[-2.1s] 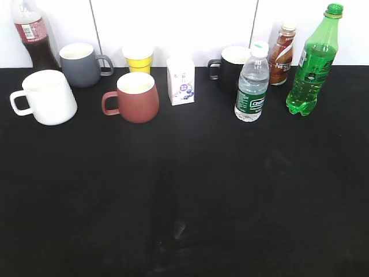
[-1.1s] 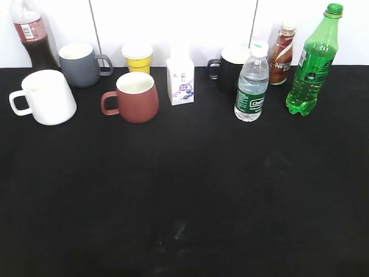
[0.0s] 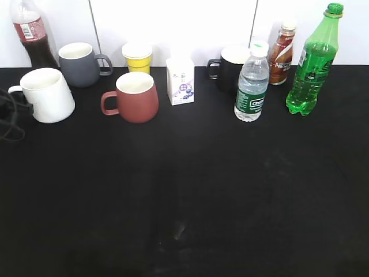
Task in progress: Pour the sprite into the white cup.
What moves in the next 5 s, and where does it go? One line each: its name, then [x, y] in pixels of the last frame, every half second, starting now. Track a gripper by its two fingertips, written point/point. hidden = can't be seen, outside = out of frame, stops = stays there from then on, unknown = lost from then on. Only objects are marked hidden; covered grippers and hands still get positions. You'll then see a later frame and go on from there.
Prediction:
white mug: [46, 95] [31, 79] [52, 79] [100, 95] [100, 95] [100, 96] [100, 95] [101, 95] [102, 98] stops
green Sprite bottle: [314, 63] [314, 63] [314, 63] [314, 63] [314, 63] [294, 54] [233, 32] [179, 15] [176, 32] [176, 27] [175, 24]
robot's left gripper: [3, 95]/[25, 97] [24, 89]/[27, 90] [11, 52]/[15, 52] [76, 68]/[80, 69] [77, 69]/[80, 70] [76, 69]/[80, 70] [76, 68]/[80, 69] [77, 67]/[80, 68] [80, 70]/[83, 71] stops
robot's right gripper: outside outside outside [318, 100]/[353, 100] [296, 79]/[327, 79] [293, 84]/[312, 82] outside [185, 44]/[196, 20] [197, 34]/[201, 8] [203, 18]/outside [204, 10]/outside

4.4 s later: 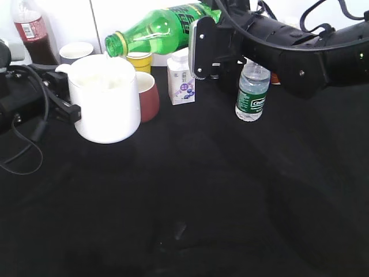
white mug: [102, 99] [102, 100] [103, 101] [74, 88] [25, 66] [47, 81] [58, 90] stops
green Sprite bottle: [176, 28] [175, 25] [173, 22] [186, 16] [206, 8] [210, 6] [210, 4] [258, 3] [322, 45] [322, 58] [312, 63]
robot's left gripper: [80, 70]/[83, 71] [80, 69]/[83, 70] [81, 70]/[84, 71] [79, 62]/[82, 63] outside [25, 78]/[27, 78] [33, 87]/[42, 87] outside/[14, 100] outside/[3, 78] [1, 86]/[21, 89] [5, 169]/[29, 175]
robot's right gripper: [203, 20]/outside [204, 10]/outside [205, 9]/outside [203, 8]/outside [194, 4]/outside [193, 2]/outside outside outside [320, 62]/[340, 61] [293, 90]/[320, 89] [365, 160]/outside

